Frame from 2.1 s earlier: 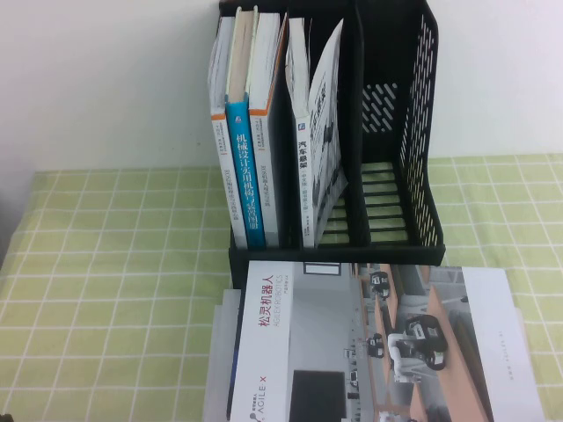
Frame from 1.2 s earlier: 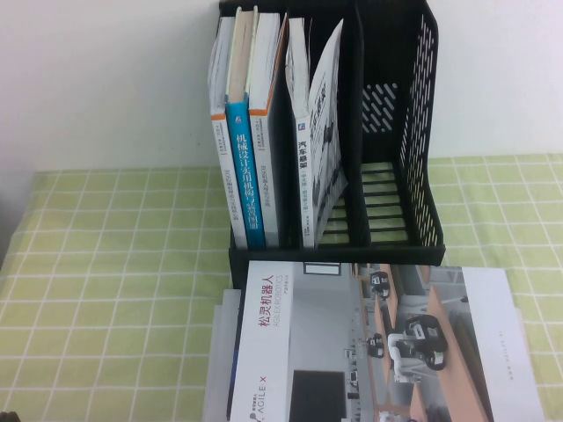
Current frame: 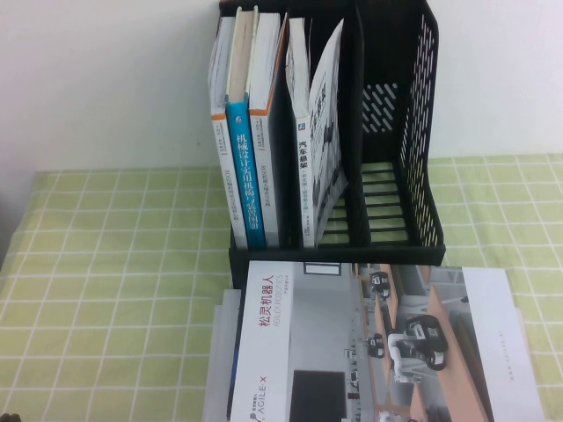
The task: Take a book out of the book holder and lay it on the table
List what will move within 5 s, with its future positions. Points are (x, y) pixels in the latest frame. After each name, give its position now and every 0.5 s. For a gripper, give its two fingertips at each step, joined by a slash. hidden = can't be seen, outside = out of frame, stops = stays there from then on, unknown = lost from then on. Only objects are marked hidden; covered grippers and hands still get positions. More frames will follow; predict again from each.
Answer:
robot's left gripper: outside outside outside outside (6, 418)/(6, 418) outside outside outside outside (45, 149)/(45, 149) (189, 90)/(189, 90)
robot's right gripper: outside outside outside outside outside outside outside outside outside outside (442, 195)/(442, 194)

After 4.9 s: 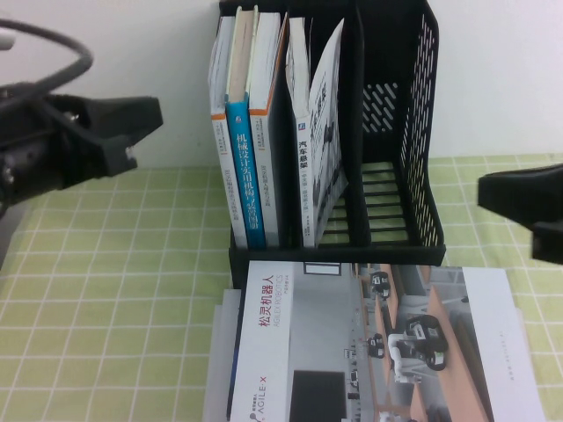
white car suspension book with teal back cover: (315, 132) (315, 132) (315, 132) (321, 130) (318, 125) (345, 77) (442, 48) (423, 170) (404, 275) (388, 313) (387, 329)
robot's left gripper: (170, 106)/(170, 106) (274, 84)/(274, 84) (286, 97)/(286, 97) (284, 93)/(284, 93) (283, 92)/(283, 92) (284, 93)/(284, 93) (281, 97)/(281, 97) (256, 73)/(256, 73) (190, 217)/(190, 217) (129, 306)/(129, 306) (126, 304)/(126, 304)
robot's right gripper: (482, 184)/(482, 184) (347, 183)/(376, 170) (299, 158)/(334, 146) (303, 189)/(336, 176) (302, 169)/(312, 166) (341, 10)/(355, 4) outside (559, 225)/(555, 194) (423, 227)/(423, 208) (366, 331)/(366, 315) (378, 389)/(380, 367)

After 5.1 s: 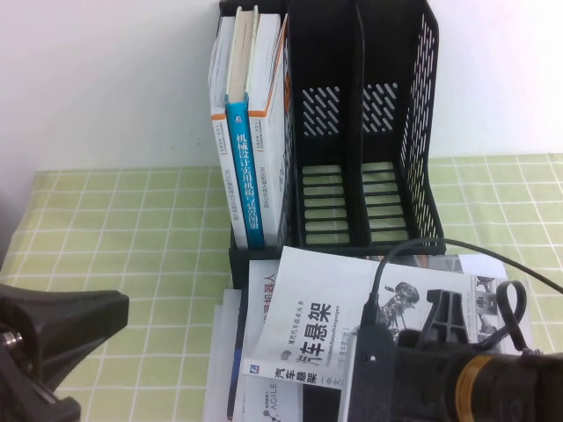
white car suspension book with teal back cover: (387, 331) (390, 347) (392, 357) stops
robot's left gripper: (126, 306)/(126, 306) (115, 351)/(115, 351) (2, 365)/(2, 365) outside (10, 403)/(10, 403) (10, 406)/(10, 406) (18, 418)/(18, 418) outside stops
robot's right gripper: (377, 392)/(381, 356) outside (369, 248)/(369, 247) outside outside outside outside outside outside outside outside

